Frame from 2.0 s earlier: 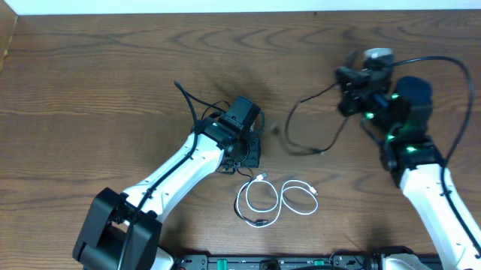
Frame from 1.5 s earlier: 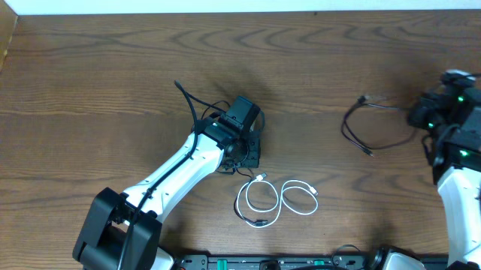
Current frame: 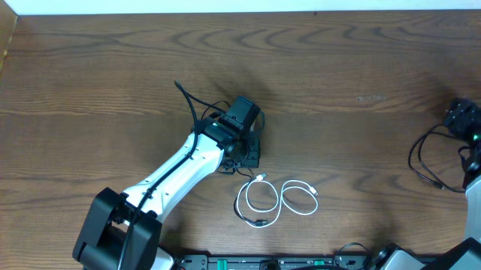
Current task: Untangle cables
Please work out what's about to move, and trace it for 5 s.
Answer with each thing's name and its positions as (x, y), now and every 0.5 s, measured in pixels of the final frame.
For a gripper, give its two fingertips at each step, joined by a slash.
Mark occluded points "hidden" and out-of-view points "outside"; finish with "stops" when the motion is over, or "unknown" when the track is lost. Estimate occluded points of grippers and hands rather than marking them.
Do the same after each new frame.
white cable: (275, 200) (275, 200) (275, 200) (275, 200) (274, 201) (274, 201) (273, 191) (273, 164) (292, 122) (298, 101) (298, 97)
thin black cable: (238, 161) (238, 161) (237, 161) (235, 160) (235, 160) (235, 160) (236, 155) (239, 145) (246, 132) (249, 126) (248, 124)
robot's left gripper: (243, 158)/(257, 159) (242, 158)/(257, 159) (235, 154)/(250, 155) (213, 144)/(227, 142) stops
robot's right gripper: (456, 100)/(479, 115) (383, 114)/(403, 124) (308, 165)/(331, 167) (283, 204)/(306, 199) (273, 216)/(293, 214) (271, 216)/(287, 218) (271, 208)/(271, 208) (279, 144)/(279, 144) (298, 96)/(299, 95) (301, 110)/(304, 109) (310, 118)/(329, 115)

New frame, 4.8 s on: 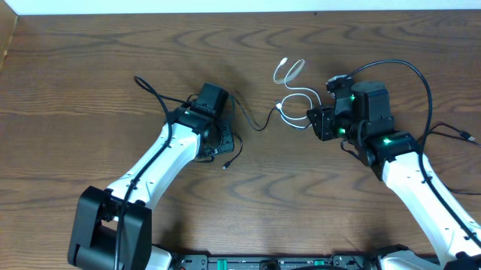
white cable: (297, 96) (299, 98) (299, 98) (299, 98) (298, 98) (296, 93) (294, 86) (291, 88) (293, 70) (295, 62) (320, 60)
thin black cable: (248, 124) (248, 124) (248, 124) (248, 124) (248, 124) (247, 125) (249, 130) (254, 135) stops
robot's left gripper: (213, 146)/(228, 143) (214, 146)/(228, 143) (214, 146)/(228, 144) (214, 147)/(229, 144) (215, 147)/(229, 144) (215, 147)/(229, 144) (229, 134)/(243, 133) (250, 124)/(265, 125) (258, 129)/(273, 132) stops
robot's right gripper: (309, 113)/(322, 111) (316, 119)/(335, 117) (315, 102)/(333, 94) (310, 100)/(323, 92) (304, 100)/(309, 98) (305, 81)/(305, 81) (303, 68)/(303, 68) (299, 64)/(299, 64) (301, 35)/(301, 35) (307, 25)/(307, 25) (334, 27)/(334, 27)

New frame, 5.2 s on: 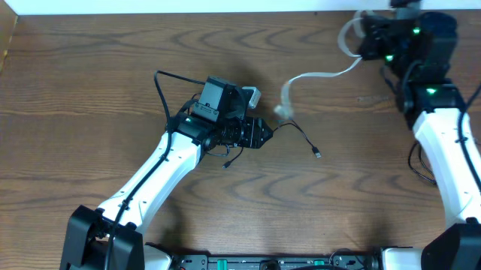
white cable: (336, 60) (433, 78) (448, 94) (462, 109) (466, 111) stops
thin black cable: (254, 133) (254, 133) (254, 133) (254, 133) (254, 133) (252, 133) (249, 134) (247, 135) (246, 135) (246, 134) (242, 134)
robot's left gripper: (257, 131)/(272, 134) (257, 132)/(272, 134) (257, 132)/(272, 135) (256, 132)/(271, 135) (241, 135)/(257, 137) (211, 133)/(228, 131) (203, 132)/(220, 127) (203, 135)/(220, 130) (206, 132)/(222, 125) (214, 124)/(228, 118) (219, 128)/(225, 126)
robot's right gripper: (369, 18)/(369, 18) (474, 58)/(474, 58) outside (453, 84)/(468, 94) (352, 100)/(365, 108) (281, 123)/(295, 125) (263, 126)/(277, 129) (264, 131)/(276, 133) (265, 131)/(279, 134) (259, 134)/(276, 138) (267, 130)/(273, 132)

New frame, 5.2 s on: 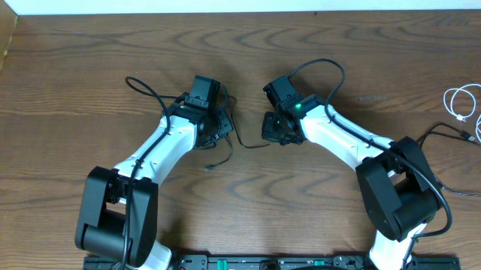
thin black cable: (240, 133) (257, 124) (274, 119) (275, 121) (272, 124) (320, 113) (372, 101) (419, 94) (430, 114) (432, 120) (432, 120)
robot's left gripper: (220, 129)/(223, 128) (219, 136)/(221, 135) (231, 139)/(232, 139) (243, 145)/(244, 145) (243, 145)/(244, 145) (236, 145)/(251, 145) stops
robot's right gripper: (272, 135)/(273, 135) (336, 124)/(336, 124) (345, 98)/(362, 102) (306, 112)/(320, 104) (292, 128)/(294, 126) (306, 101)/(306, 101) (421, 50)/(421, 50) outside outside outside (461, 72)/(477, 91)

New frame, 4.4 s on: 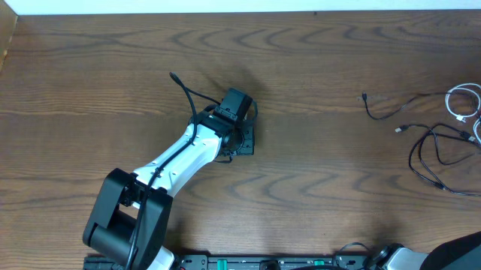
thin black cable: (432, 120) (432, 120) (432, 120) (432, 120) (431, 121) (442, 126) (445, 133) stops
robot's left gripper: (236, 145)/(251, 145) (236, 145)/(251, 145) (236, 145)/(251, 145) (236, 145)/(251, 145) (236, 145)/(251, 145) (236, 145)/(251, 146) (236, 145)/(251, 146) (236, 145)/(251, 146) (236, 145)/(251, 145) (232, 142)/(248, 142) (191, 152)/(213, 146)
robot's right gripper: outside (474, 72)/outside (409, 94)/(424, 108) (401, 107)/(405, 112) (398, 101)/(398, 101) (450, 105)/(450, 105) (478, 120)/outside (460, 126)/(477, 150) (424, 121)/(442, 144) (349, 114)/(379, 123) (308, 135)/(339, 133)

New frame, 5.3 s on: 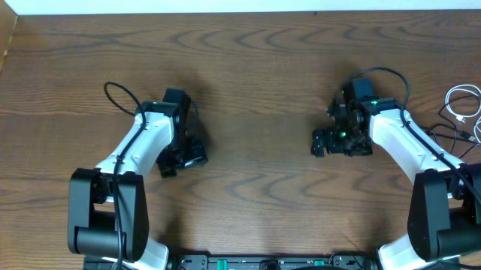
robot's left gripper: (178, 172)/(201, 164) (172, 191)/(196, 183) (167, 184)/(193, 176) (154, 177)/(191, 168) stops
robot's right gripper: (312, 151)/(345, 151) (320, 173)/(354, 175) (328, 168)/(364, 167) (337, 161)/(376, 159) (337, 161)/(376, 160) (338, 162)/(377, 160) (350, 151)/(392, 148) (357, 147)/(398, 144) (358, 147)/(399, 146) (361, 150)/(402, 151) (361, 150)/(402, 151)

